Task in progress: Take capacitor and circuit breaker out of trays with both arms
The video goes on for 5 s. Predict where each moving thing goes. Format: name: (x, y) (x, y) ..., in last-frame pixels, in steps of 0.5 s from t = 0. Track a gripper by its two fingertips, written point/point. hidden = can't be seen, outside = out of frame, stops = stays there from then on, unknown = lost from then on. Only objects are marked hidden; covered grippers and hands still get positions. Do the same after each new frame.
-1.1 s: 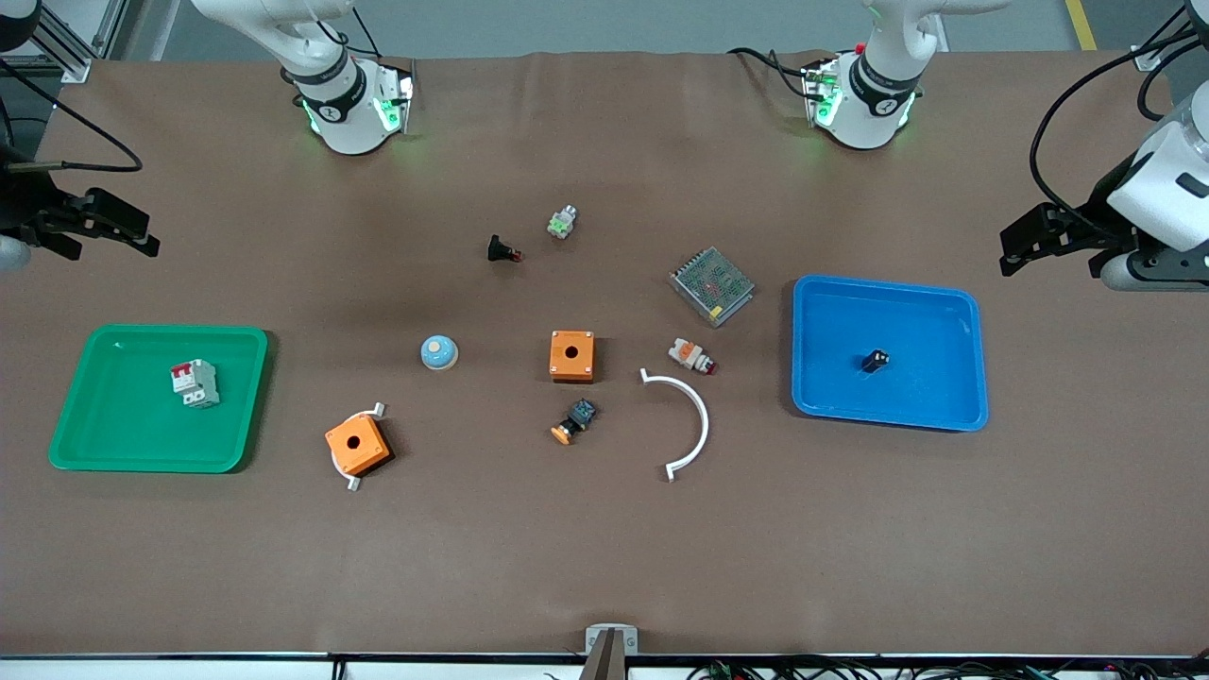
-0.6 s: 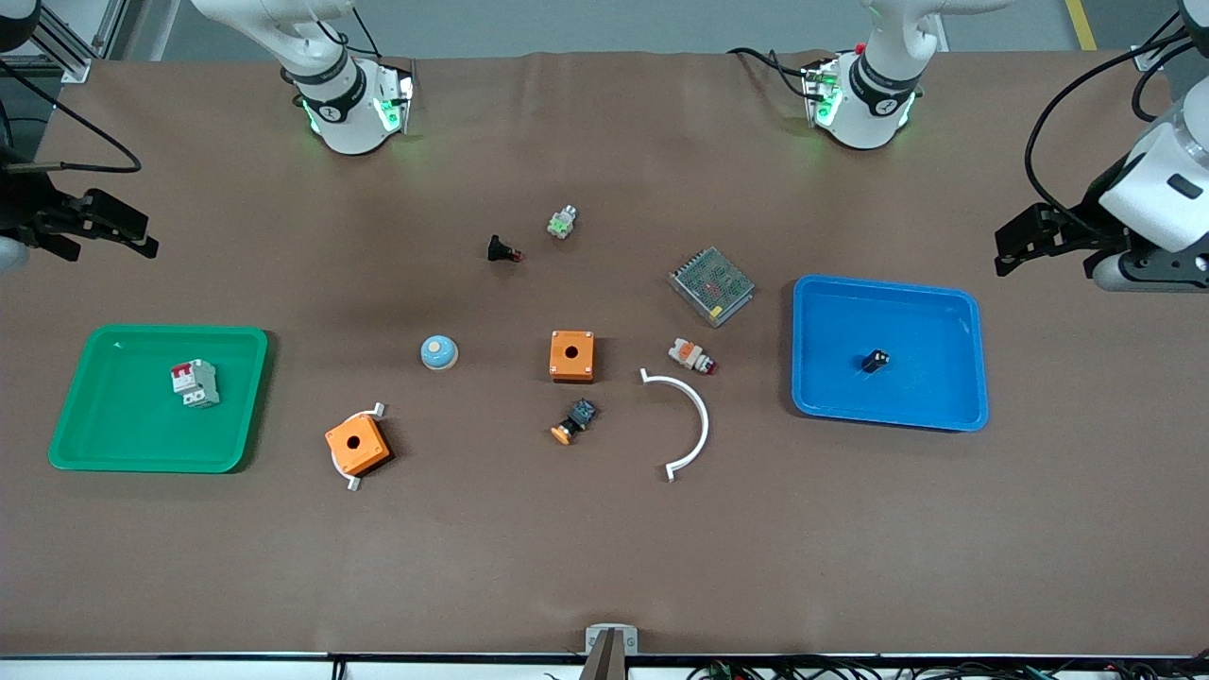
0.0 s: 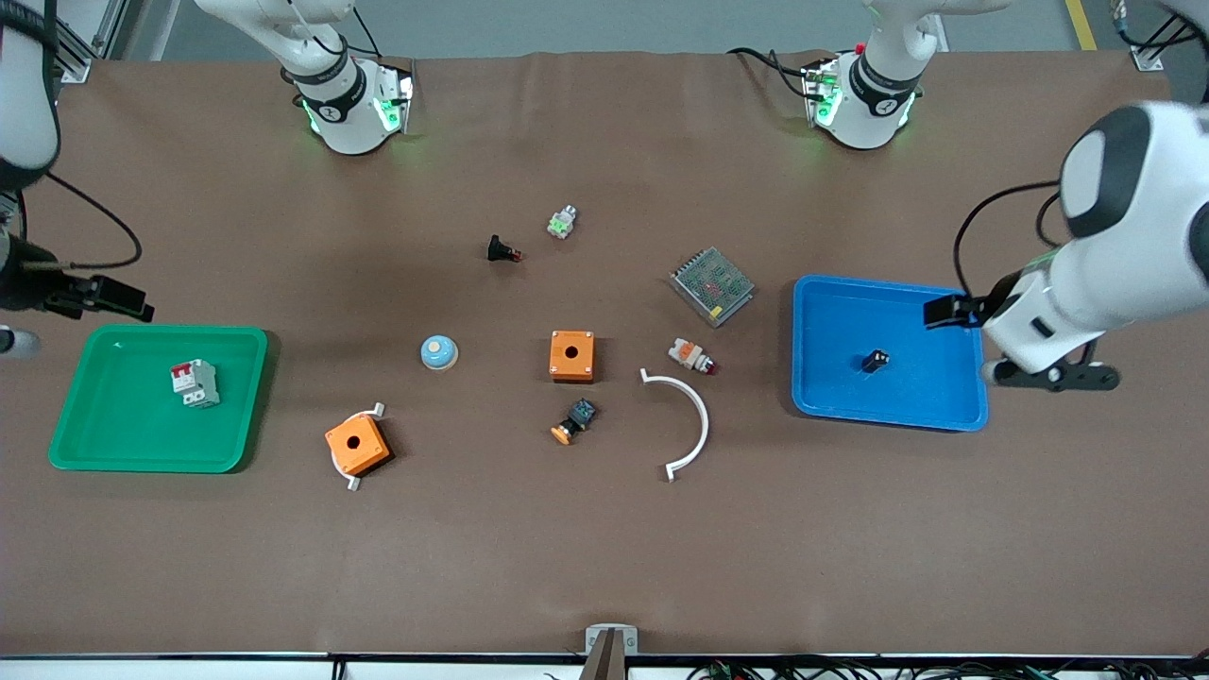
white and red circuit breaker: (195, 383) (195, 383) (195, 383) (195, 383) (201, 385) (217, 386) (275, 377) (380, 362) (433, 369) (471, 374) (487, 378)
small black capacitor: (875, 361) (875, 361) (875, 361) (875, 361) (873, 369) (861, 383) (786, 400) (665, 395) hidden hidden (648, 419)
robot's left gripper: (932, 322)/(999, 325) (874, 344)/(929, 347) (851, 346)/(900, 350) (857, 355)/(898, 359) (868, 362)/(886, 364) (857, 386)/(875, 386) (774, 403)/(793, 400) (658, 400)/(676, 395) (640, 414)/(657, 408) (630, 424)/(660, 414) (650, 454)/(699, 435)
robot's right gripper: (84, 312)/(149, 314) (96, 368)/(158, 361) (117, 379)/(171, 366) (157, 380)/(201, 367) (180, 382)/(201, 374) (198, 388)/(218, 382) (258, 371)/(281, 369) (372, 352)/(395, 356) (439, 358)/(460, 364) (465, 367)/(485, 373) (479, 367)/(503, 373)

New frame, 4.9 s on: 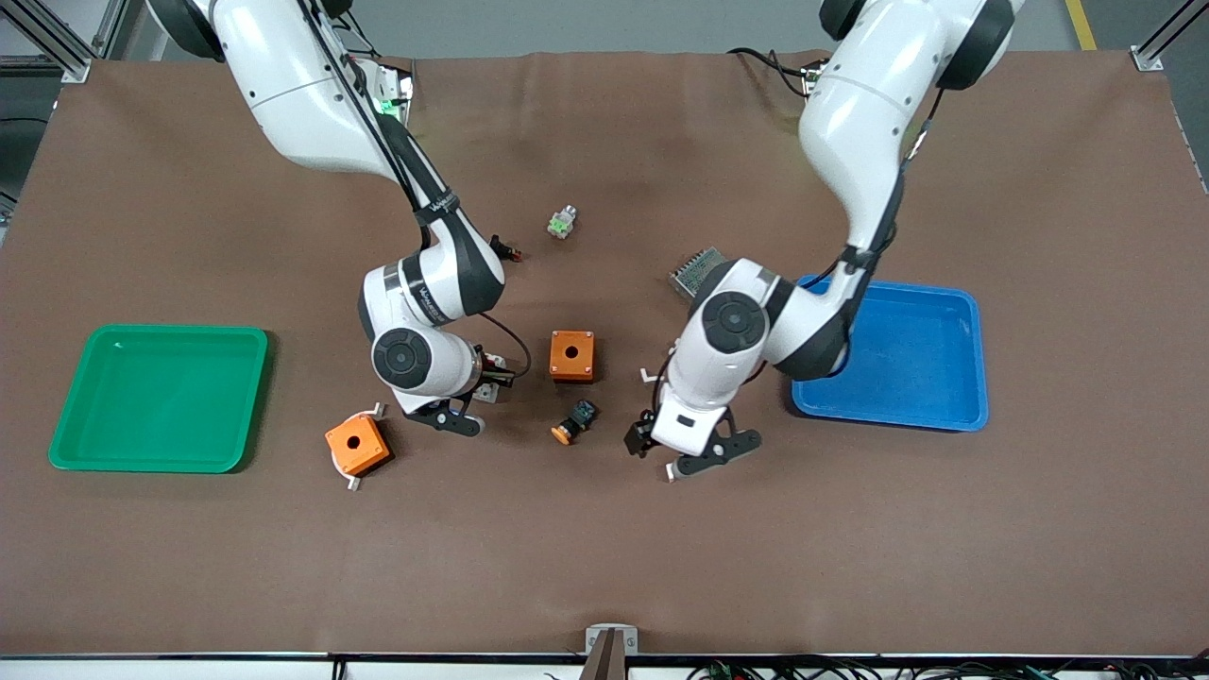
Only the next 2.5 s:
robot's left gripper: (640, 452)/(688, 433) (744, 425)/(803, 412) (862, 379)/(929, 373) (920, 312)/(991, 310) (928, 286)/(1002, 292) (958, 289)/(1035, 295)
robot's right gripper: (478, 368)/(499, 374) (454, 356)/(505, 366) (376, 321)/(437, 334) (210, 289)/(280, 298) (104, 272)/(179, 274) (88, 265)/(162, 264)

